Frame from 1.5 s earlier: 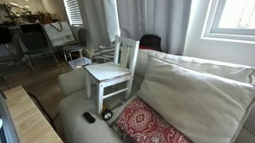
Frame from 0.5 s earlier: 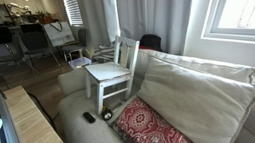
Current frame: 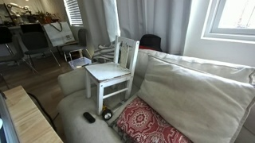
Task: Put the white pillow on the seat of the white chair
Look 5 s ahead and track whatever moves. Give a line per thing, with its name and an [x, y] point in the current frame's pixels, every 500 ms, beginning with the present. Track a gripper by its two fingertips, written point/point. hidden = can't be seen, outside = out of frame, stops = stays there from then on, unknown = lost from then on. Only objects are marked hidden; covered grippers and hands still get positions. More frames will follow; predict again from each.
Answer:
gripper: outside [99, 2]/[79, 5] [101, 2]/[82, 6] [103, 3]/[83, 7] [127, 20]/[108, 23] [140, 35]/[123, 37] [143, 38]/[127, 39] [145, 39]/[129, 41] [159, 49]/[145, 52] [168, 56]/[155, 61] [168, 59]/[156, 63]

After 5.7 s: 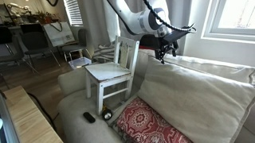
white pillow: [195, 99] [195, 100] [195, 100] [195, 99] [202, 99] [200, 91] [189, 82] [183, 79] [158, 68] [142, 57] [128, 48]
gripper: [174, 56]/[164, 63] [173, 64]/[164, 71] [172, 68]/[166, 73] [171, 69]/[169, 71] [175, 61]/[174, 63] [178, 46]/[176, 48] [160, 36]/[159, 38] [152, 33]/[151, 35] [136, 34]/[135, 36] [119, 22]/[118, 23] [112, 19]/[111, 21]

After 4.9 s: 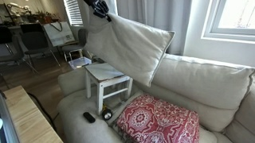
white pillow: [129, 47] [127, 52] [127, 53] [127, 54] [127, 56] stops
gripper: [112, 19]/[111, 21] [111, 25]/[111, 26] [112, 26]/[111, 28] [112, 27]/[112, 28] [110, 30]/[110, 32] [110, 26]/[108, 32] [110, 23]/[106, 30] [114, 14]/[106, 21] [116, 6]/[102, 10] outside outside

